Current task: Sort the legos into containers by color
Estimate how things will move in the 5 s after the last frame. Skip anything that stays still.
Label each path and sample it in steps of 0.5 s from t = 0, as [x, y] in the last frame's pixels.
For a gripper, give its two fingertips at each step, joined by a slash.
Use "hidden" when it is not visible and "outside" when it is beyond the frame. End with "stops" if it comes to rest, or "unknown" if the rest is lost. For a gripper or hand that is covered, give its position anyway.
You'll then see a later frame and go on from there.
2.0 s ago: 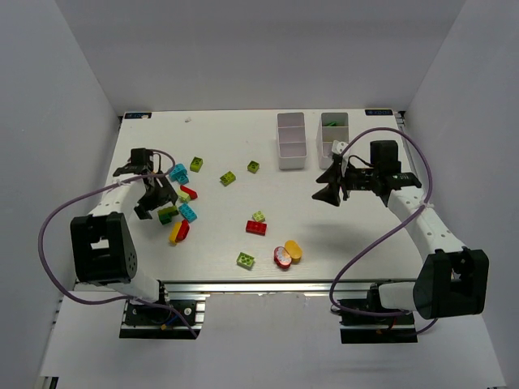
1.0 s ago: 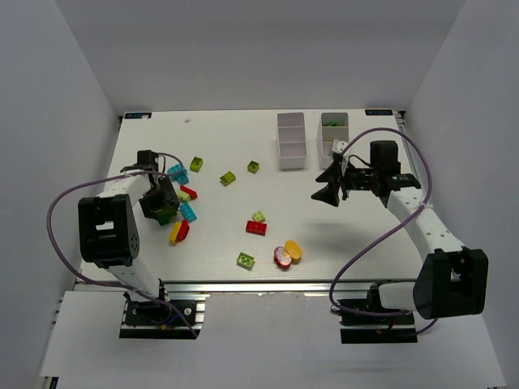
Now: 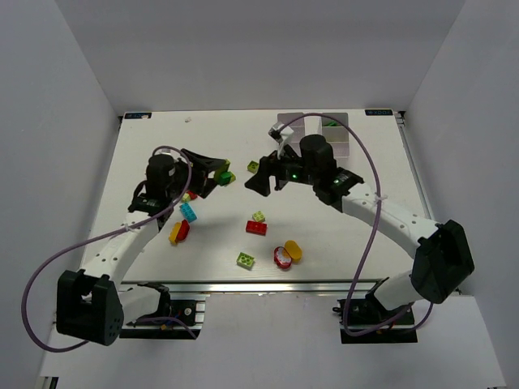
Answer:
dark green brick: [225, 177] [237, 169] [238, 171] hidden [250, 185] hidden hidden hidden hidden hidden hidden
long lime green brick: [222, 169] [233, 162] [233, 166] [233, 167] [230, 165] [230, 168] [231, 170] [232, 171] [236, 171] [250, 171] [257, 176]
robot's left gripper: [219, 177]/[223, 161] [233, 170]/[235, 153] [234, 174]/[235, 156] [234, 175]/[234, 158] [230, 174]/[231, 156] [228, 178]/[233, 162] [228, 178]/[234, 164] [231, 179]/[237, 165] [236, 178]/[242, 165] [249, 176]/[255, 164] [256, 183]/[260, 173]
robot's right gripper: [245, 183]/[259, 171] [235, 175]/[251, 164] [231, 172]/[242, 165] [233, 173]/[239, 169] [248, 179]/[254, 174] [335, 122]/[344, 121] [336, 108]/[344, 108] [331, 113]/[344, 113] [323, 120]/[337, 115] [292, 206]/[291, 181] [276, 197]/[273, 171]

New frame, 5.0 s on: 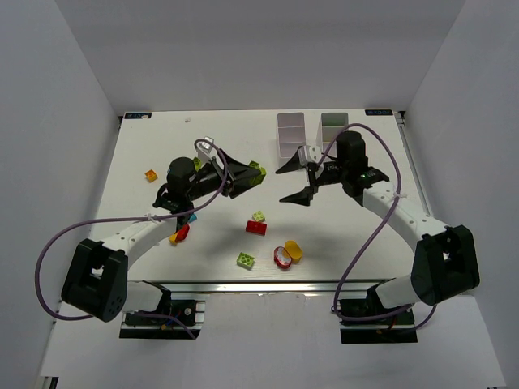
long lime green brick: [257, 176] [259, 182] [260, 184] [291, 165] [319, 137] [326, 129] hidden [337, 137] stops
robot's left gripper: [256, 182]/[260, 172] [259, 187]/[263, 177] [259, 188]/[263, 179] [244, 185]/[252, 172] [226, 195]/[238, 179] [223, 202]/[236, 186] [222, 201]/[235, 186] [225, 182]/[229, 180] [220, 180]/[237, 183] [222, 167]/[235, 177] [222, 171]/[235, 181]
robot's right gripper: [278, 198]/[275, 172] [263, 189]/[260, 165] [258, 185]/[257, 177] [282, 170]/[283, 163] [324, 141]/[327, 134] [328, 129]/[330, 123] [328, 137]/[332, 126] [335, 135]/[348, 112] [318, 179]/[323, 162] [318, 185]/[324, 164] [318, 185]/[325, 163]

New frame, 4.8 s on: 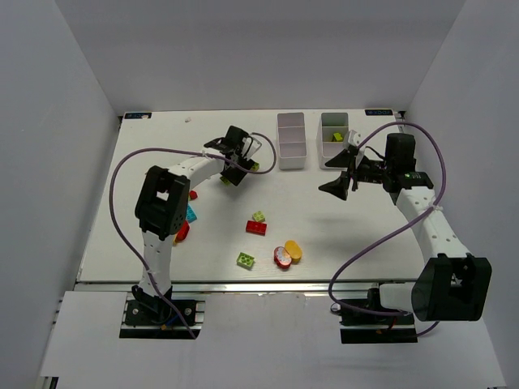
lime green brick: [228, 178] [238, 174] [247, 170] [257, 166] [264, 159] [265, 156] [264, 154] [265, 152] [300, 145] [328, 136] [330, 130]
robot's left gripper: [222, 170]/[235, 181] [225, 172]/[233, 180] [228, 175]/[236, 178] [257, 167]/[261, 162] [264, 156]/[264, 149] [264, 159]/[264, 151] [263, 158]/[263, 151] [262, 159]/[262, 151] [233, 162]/[236, 147] [195, 173]/[205, 155] [192, 183]/[204, 166]
robot's right gripper: [318, 186]/[325, 164] [319, 185]/[326, 163] [317, 189]/[325, 167] [286, 181]/[302, 165] [266, 170]/[286, 159] [258, 165]/[276, 153] [260, 161]/[267, 156] [261, 160]/[267, 155] [307, 146]/[313, 141] [335, 142]/[341, 138] [330, 131]/[335, 128]

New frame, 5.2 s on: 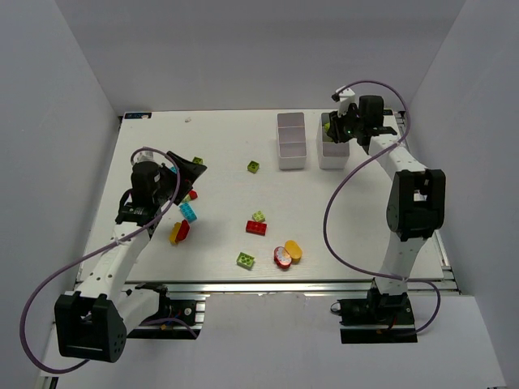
lime green brick: [328, 127] hidden [343, 136] hidden hidden hidden hidden hidden hidden [343, 136] [343, 136]
lime green brick: [196, 165] [196, 165] [196, 165] [196, 165] [196, 165] [197, 165] [215, 179] [246, 184] [257, 191] [262, 196] [265, 197]
robot's left gripper: [191, 185]/[204, 167] [190, 184]/[204, 167] [189, 178]/[206, 163] [187, 165]/[204, 164] [189, 159]/[205, 162] [193, 164]/[202, 166] [217, 172]/[225, 173] [244, 189]/[251, 190] [254, 192]/[261, 194] [258, 197]/[266, 200] [263, 199]/[270, 202]
robot's right gripper: [329, 133]/[334, 130] [327, 138]/[336, 133] [323, 136]/[336, 126] [320, 156]/[322, 152] [319, 164]/[323, 155] [319, 163]/[323, 154] [299, 185]/[307, 167] [280, 188]/[288, 182] [271, 186]/[280, 187] [262, 182]/[272, 185] [262, 185]/[271, 188]

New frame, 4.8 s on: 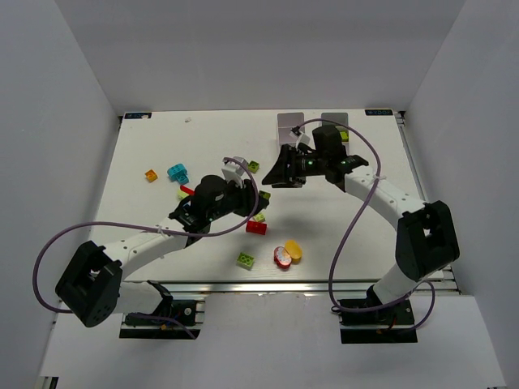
lime green brick: [264, 197] [267, 198] [268, 199] [268, 199] [285, 181] [319, 146] [335, 129] [331, 134] [329, 138] stops
robot's left gripper: [261, 198]/[268, 201] [263, 199]/[270, 202] [262, 199]/[270, 202] [255, 195]/[272, 201] [244, 189]/[266, 193] [232, 192]/[255, 192] [229, 195]/[253, 194] [229, 196]/[253, 195] [238, 187]/[261, 188] [240, 168]/[258, 173] [243, 163]/[259, 171]
robot's right gripper: [262, 182]/[271, 185] [262, 190]/[269, 193] [262, 195]/[267, 197] [263, 194]/[267, 196] [286, 173]/[290, 174] [332, 126]/[339, 124] [334, 128]/[340, 127] [330, 127]/[338, 125] [326, 129]/[346, 123] [331, 162]/[337, 148] [329, 169]/[336, 155]

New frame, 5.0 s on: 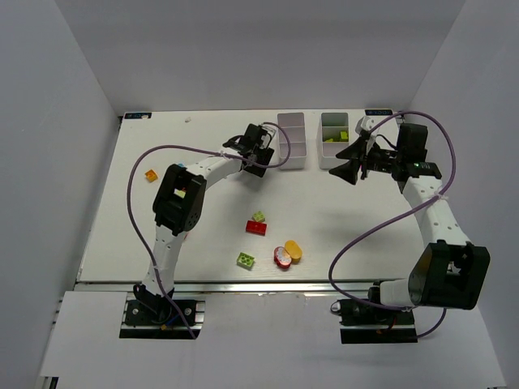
small lime green brick: hidden hidden [257, 182] [267, 187] [280, 194] [280, 196] hidden hidden [318, 145] [329, 138] [333, 131]
robot's left gripper: [243, 164]/[259, 171] [248, 165]/[256, 168] [244, 182]/[251, 184] [275, 193]/[281, 197] [276, 194]/[282, 198] [276, 194]/[283, 198] [276, 193]/[283, 198] [273, 188]/[286, 196] [259, 178]/[280, 185] [239, 194]/[262, 194] [230, 197]/[253, 196]
robot's right gripper: [329, 170]/[336, 155] [330, 167]/[336, 153] [311, 178]/[318, 172] [281, 187]/[292, 190] [275, 185]/[284, 190] [275, 191]/[282, 195] [276, 193]/[281, 196] [278, 190]/[281, 193] [313, 147]/[318, 147] [333, 135]/[339, 133] [333, 129]/[339, 126]

